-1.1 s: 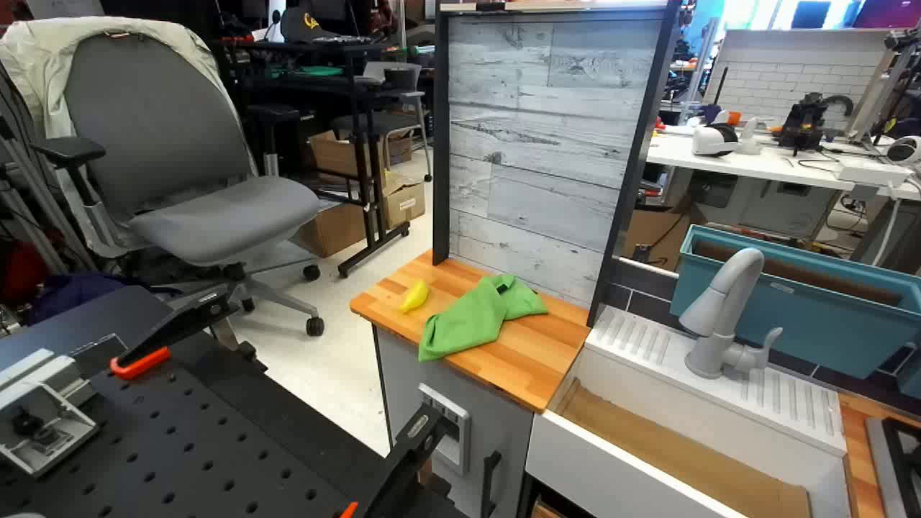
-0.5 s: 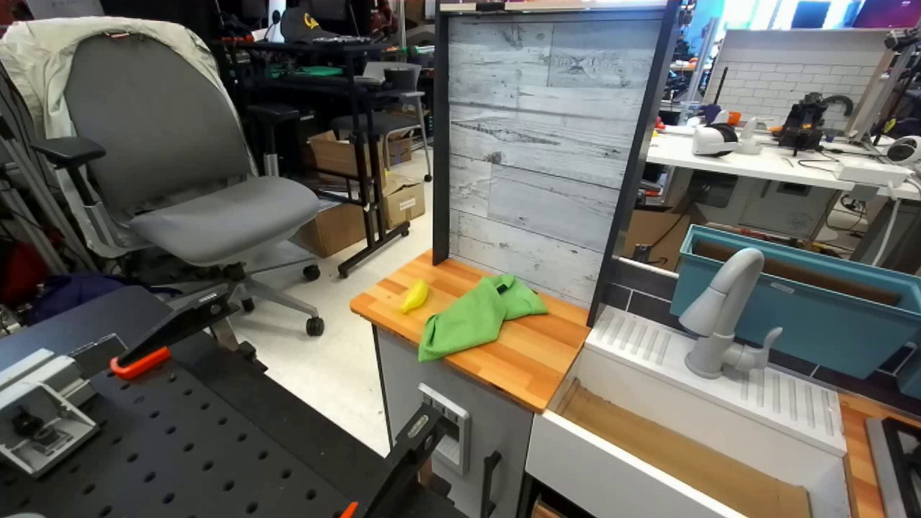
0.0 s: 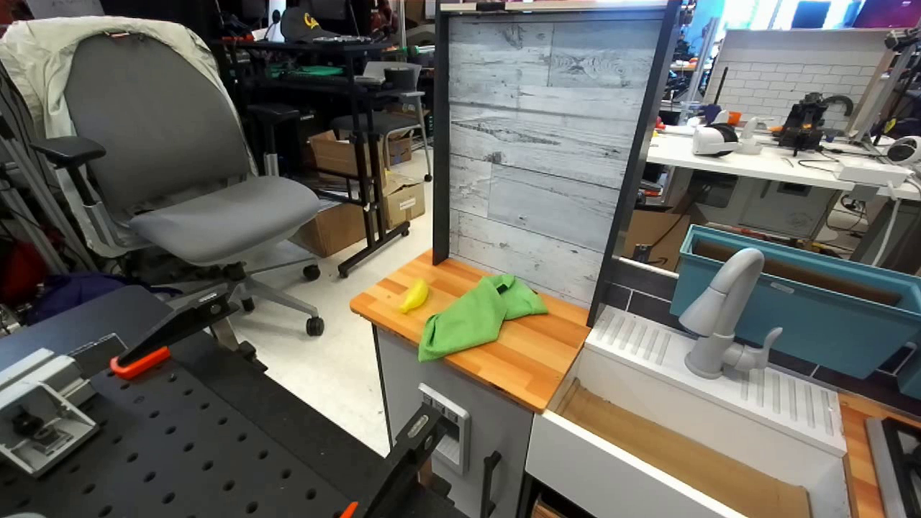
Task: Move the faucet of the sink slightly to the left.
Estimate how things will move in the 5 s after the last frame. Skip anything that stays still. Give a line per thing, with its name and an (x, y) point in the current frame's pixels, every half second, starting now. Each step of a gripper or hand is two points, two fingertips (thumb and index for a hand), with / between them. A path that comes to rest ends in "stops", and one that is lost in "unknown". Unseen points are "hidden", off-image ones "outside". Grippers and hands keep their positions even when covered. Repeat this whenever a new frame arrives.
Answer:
gripper: outside outside outside (651, 67)/(578, 50) (745, 181)/(661, 152) (774, 261)/(691, 225) (753, 300)/(686, 267) (725, 299)/(703, 288) (719, 298)/(700, 288) (706, 293)/(690, 283) (687, 280)/(675, 270)

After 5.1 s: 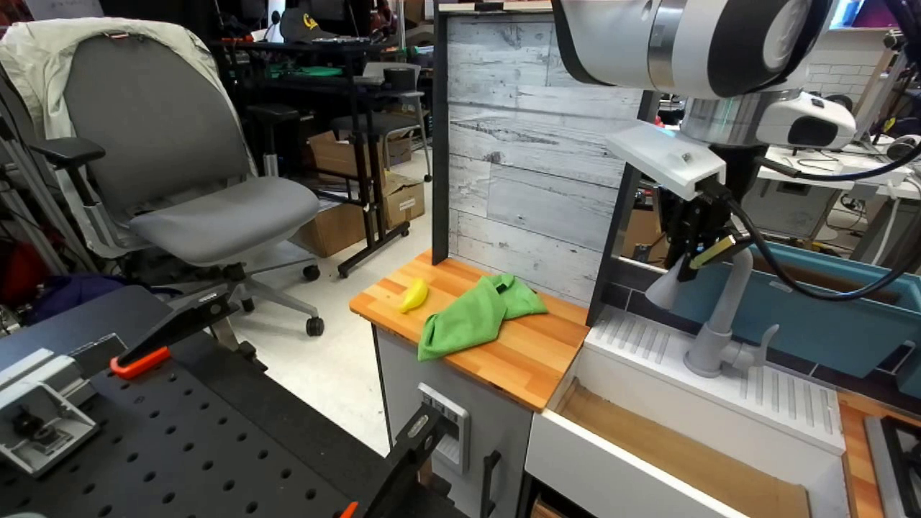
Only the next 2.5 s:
laptop with stickers: hidden hidden hidden (101, 60) (133, 185) (115, 179)
dark gray smartphone: hidden hidden (387, 58) (312, 109) (304, 168) (247, 156)
human hand on the left: outside outside outside (55, 111)/(52, 85) (136, 222)/(147, 206) (116, 215)/(135, 205)
human hand on the right: outside outside (391, 42)/(406, 83) (304, 86)/(329, 133) (284, 147)/(295, 179) (229, 136)/(233, 183)
gripper: (685, 278)/(673, 268) (676, 266)/(666, 256) (673, 262)/(652, 238) (679, 256)/(648, 219) (682, 257)/(648, 220) (692, 250)/(650, 211)

